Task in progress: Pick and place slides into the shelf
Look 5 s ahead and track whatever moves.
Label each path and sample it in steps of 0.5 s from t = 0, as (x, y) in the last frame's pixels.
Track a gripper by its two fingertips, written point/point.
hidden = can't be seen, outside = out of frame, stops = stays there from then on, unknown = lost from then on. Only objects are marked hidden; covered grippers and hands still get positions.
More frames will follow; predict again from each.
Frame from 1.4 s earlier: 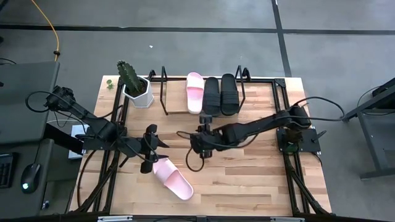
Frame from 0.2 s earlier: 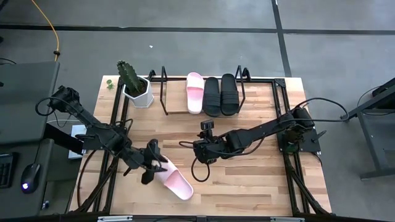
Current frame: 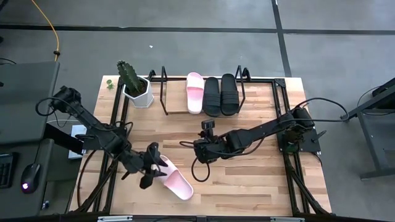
robot's left gripper: (167, 167)/(166, 175) (168, 183)/(166, 192) (165, 194)/(164, 204) (163, 193)/(164, 202) (167, 186)/(169, 194) (169, 179)/(172, 186) (168, 176)/(171, 183) (168, 175)/(171, 183) (170, 169)/(173, 175) (164, 166)/(167, 172) (160, 167)/(164, 173)
robot's right gripper: (199, 139)/(199, 134) (202, 134)/(201, 129) (206, 138)/(206, 133) (207, 149)/(207, 144) (208, 155)/(208, 150) (209, 159)/(209, 154) stops

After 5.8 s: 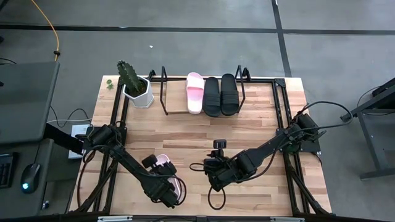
pink slide sandal: (169, 178) (168, 178) (165, 174) (171, 165) (177, 155) (180, 145) (178, 133) (177, 119) (176, 108) (176, 102) (177, 97)
robot's left gripper: (160, 169)/(160, 170) (160, 169)/(160, 169) (157, 163)/(157, 163) (167, 159)/(167, 160) (174, 146)/(174, 146) (176, 135)/(176, 135) (174, 123)/(174, 123) (172, 105)/(172, 106) (170, 95)/(170, 95) (170, 88)/(170, 88) (170, 84)/(170, 84)
robot's right gripper: (207, 161)/(207, 155) (207, 160)/(207, 155) (207, 160)/(207, 155) (207, 161)/(207, 155) (211, 153)/(210, 148) (217, 141)/(218, 137) (218, 138)/(218, 134) (218, 133)/(219, 129) (221, 131)/(221, 126) (229, 127)/(230, 123) (229, 130)/(229, 125)

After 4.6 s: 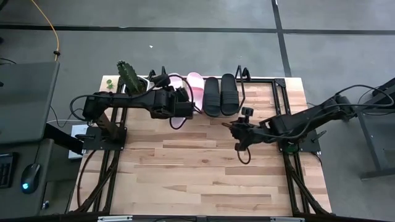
pink slide sandal: (177, 101) (176, 96) (175, 95) (176, 95) (178, 92) (177, 93) stops
robot's left gripper: (170, 87)/(170, 87) (172, 83)/(172, 83) (171, 83)/(171, 83) (174, 83)/(174, 83) (175, 79)/(175, 79) (173, 81)/(173, 81) (173, 82)/(173, 82) (175, 85)/(175, 85) (174, 84)/(175, 86) (174, 84)/(176, 89) (175, 85)/(176, 91)

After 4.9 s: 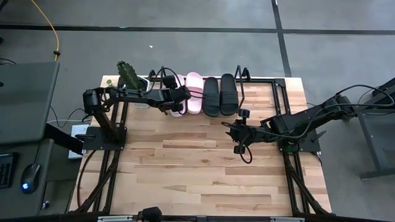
robot's left gripper: (175, 85)/(177, 91) (178, 90)/(179, 96) (183, 108)/(184, 114) (190, 129)/(191, 136) (188, 144)/(188, 153) (183, 151)/(183, 160) (173, 153)/(173, 163) (160, 140)/(160, 149) (153, 137)/(152, 144) (152, 122)/(153, 128) (163, 126)/(164, 133)
robot's right gripper: (226, 132)/(226, 127) (226, 132)/(226, 127) (225, 132)/(226, 127) (222, 132)/(223, 126) (222, 132)/(223, 126) (220, 131)/(221, 127) (211, 141)/(211, 140) (220, 144)/(220, 144) (222, 144)/(222, 144) (222, 142)/(222, 142) (223, 139)/(223, 139)

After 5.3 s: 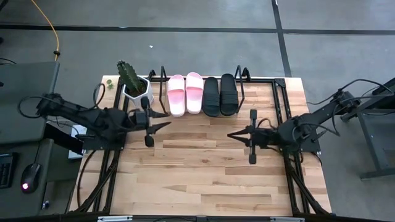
robot's left gripper: (170, 117)/(171, 123) (172, 118)/(172, 118) (169, 119)/(169, 119) (167, 118)/(167, 118) (158, 118)/(158, 118) (155, 121)/(155, 121) (155, 120)/(155, 120) (154, 121)/(154, 121) stops
robot's right gripper: (226, 135)/(226, 135) (240, 123)/(240, 123) (257, 118)/(257, 118) (256, 121)/(256, 121) (256, 124)/(256, 124) (262, 122)/(262, 122) (266, 123)/(266, 123) (264, 124)/(264, 124) (264, 125)/(264, 125) (260, 125)/(260, 125) (255, 130)/(255, 130)

